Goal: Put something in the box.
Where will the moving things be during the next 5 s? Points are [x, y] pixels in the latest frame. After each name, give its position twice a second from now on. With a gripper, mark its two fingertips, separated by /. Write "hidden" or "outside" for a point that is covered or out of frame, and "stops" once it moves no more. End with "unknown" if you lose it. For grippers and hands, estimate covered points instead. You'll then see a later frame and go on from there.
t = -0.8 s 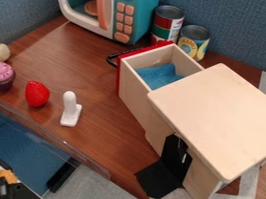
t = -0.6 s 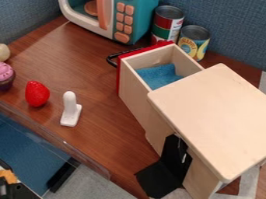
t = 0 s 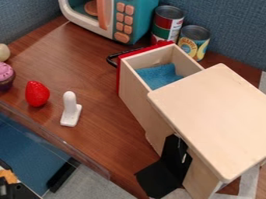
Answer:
pink and purple toy cupcake: [3, 76] [3, 76] [3, 77] [3, 77] [3, 71] [1, 50] [0, 20] [13, 13] [72, 29] [132, 37] [172, 47]
black robot gripper: outside outside outside [3, 82]/[0, 66] [4, 77]/[1, 63] outside outside [15, 23]/[17, 7] [74, 36]/[70, 20] [137, 44]/[127, 29] [179, 54]/[165, 39]

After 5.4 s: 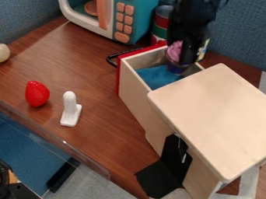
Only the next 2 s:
pink and purple toy cupcake: [180, 57] [169, 72] [162, 76] [161, 73] [170, 70]
black robot gripper: [187, 64]/[173, 49] [177, 80]/[164, 64] [168, 86]/[155, 67] [161, 81]/[147, 58] [158, 66]/[144, 45]

